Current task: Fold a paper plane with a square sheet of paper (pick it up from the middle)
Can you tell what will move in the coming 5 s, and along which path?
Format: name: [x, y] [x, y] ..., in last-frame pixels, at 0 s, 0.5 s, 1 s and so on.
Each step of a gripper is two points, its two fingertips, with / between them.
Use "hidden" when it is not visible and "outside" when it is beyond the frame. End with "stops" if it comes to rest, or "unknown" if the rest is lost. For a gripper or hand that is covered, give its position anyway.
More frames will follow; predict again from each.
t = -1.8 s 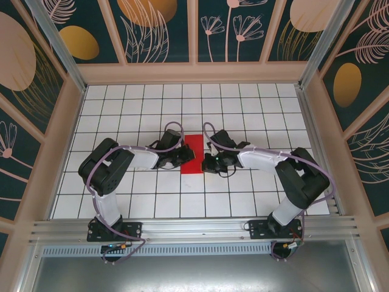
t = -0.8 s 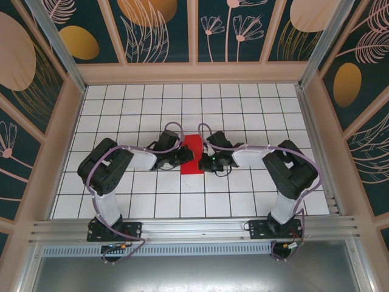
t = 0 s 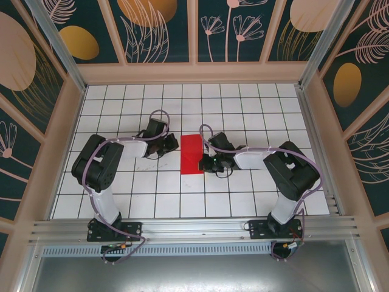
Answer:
robot's left gripper: [177, 146]/[177, 145] [187, 148]/[187, 148] [188, 155]/[188, 155] [187, 157]/[188, 156] [187, 157]/[187, 156] [187, 155]/[188, 155] [180, 143]/[192, 137] [175, 151]/[189, 143] [184, 152]/[192, 147] [191, 154]/[197, 149] [195, 150]/[196, 149]
robot's right gripper: [200, 169]/[200, 169] [200, 169]/[200, 169] [195, 165]/[195, 165] [193, 162]/[193, 162] [196, 167]/[196, 167] [204, 169]/[204, 169] [201, 147]/[209, 149] [197, 153]/[200, 153] [204, 150]/[205, 150] [205, 149]/[206, 150] [210, 133]/[219, 137]

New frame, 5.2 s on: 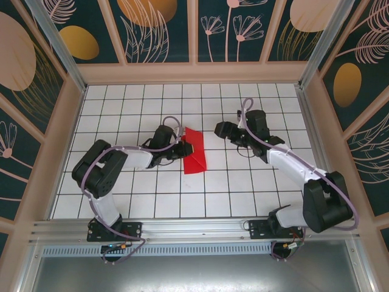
red folded paper: [194, 151] [170, 131] [146, 134] [179, 139] [191, 145] [193, 148] [196, 149] [200, 150] stops
robot's left gripper: [192, 150]/[193, 149] [168, 128]/[169, 128] [156, 136]/[157, 136] [181, 145]/[183, 146] [200, 137]/[213, 140] [167, 132]/[187, 129] [150, 150]/[170, 143] [155, 147]/[174, 141] [176, 146]/[188, 142] [196, 145]/[200, 143] [194, 149]/[195, 149]
robot's right gripper: [216, 129]/[227, 134] [225, 126]/[238, 132] [229, 127]/[242, 135] [242, 127]/[255, 136] [242, 129]/[254, 138] [208, 132]/[216, 135] [180, 148]/[185, 149] [186, 157]/[191, 156] [204, 146]/[214, 149] [212, 153]/[222, 158] [212, 156]/[221, 161]

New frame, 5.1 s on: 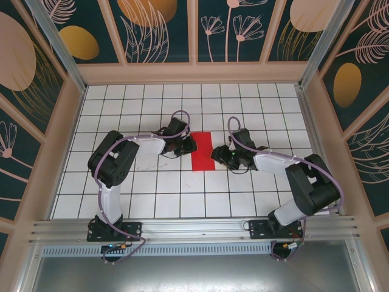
robot's right gripper: [212, 157]/[220, 162] [208, 160]/[215, 164] [208, 161]/[216, 165] [206, 161]/[212, 164] [206, 156]/[211, 160] [206, 155]/[211, 160] [209, 160]/[210, 161] [212, 166]/[212, 166] [213, 164]/[214, 166] [209, 159]/[209, 160] [206, 157]/[206, 157]

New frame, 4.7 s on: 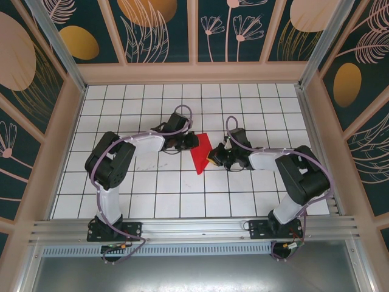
robot's left gripper: [195, 144]/[197, 144] [191, 145]/[193, 144] [191, 144]/[192, 144] [191, 144]/[192, 144] [191, 144]/[192, 144] [191, 144]/[193, 144] [191, 144]/[193, 144] [191, 144]/[193, 144] [178, 142]/[182, 140] [184, 146]/[186, 145] [195, 151]/[196, 151]
robot's right gripper: [208, 158]/[208, 158] [204, 156]/[204, 156] [202, 155]/[202, 155] [199, 154]/[199, 154] [200, 156]/[200, 156] [200, 156]/[200, 156] [199, 156]/[199, 156] [199, 156]/[199, 156] [194, 153]/[199, 156] [199, 156]/[199, 156] [199, 156]/[199, 156]

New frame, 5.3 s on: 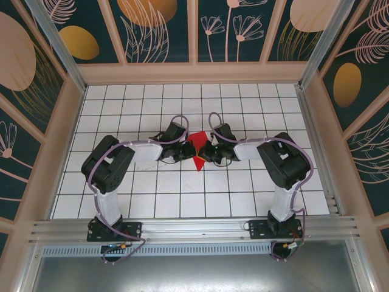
robot's left gripper: [195, 154]/[195, 154] [194, 155]/[194, 154] [194, 154]/[194, 154] [194, 154]/[194, 154] [197, 151]/[198, 151] [201, 162]/[202, 161] [200, 164]/[200, 164] [199, 166]/[199, 165] [196, 169]/[196, 169] [195, 167]/[196, 166] [198, 170]/[198, 170]

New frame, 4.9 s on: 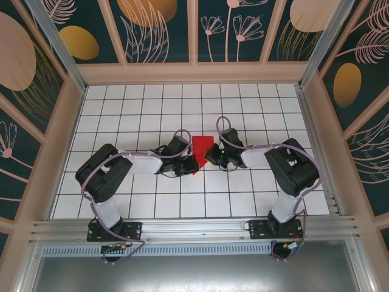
robot's left gripper: [198, 170]/[198, 169] [197, 170]/[198, 169] [197, 170]/[198, 170] [197, 170]/[197, 169] [196, 169]/[196, 169] [190, 175]/[191, 175] [196, 156]/[200, 155] [198, 156]/[200, 156] stops
robot's right gripper: [206, 158]/[206, 158] [204, 158]/[204, 158] [204, 160]/[204, 160] [220, 149]/[220, 149] [204, 158]/[204, 158] [203, 158]/[203, 158] [208, 150]/[210, 151] [219, 146]/[225, 152] [216, 153]/[221, 158] [212, 154]/[217, 158] [208, 153]/[211, 156]

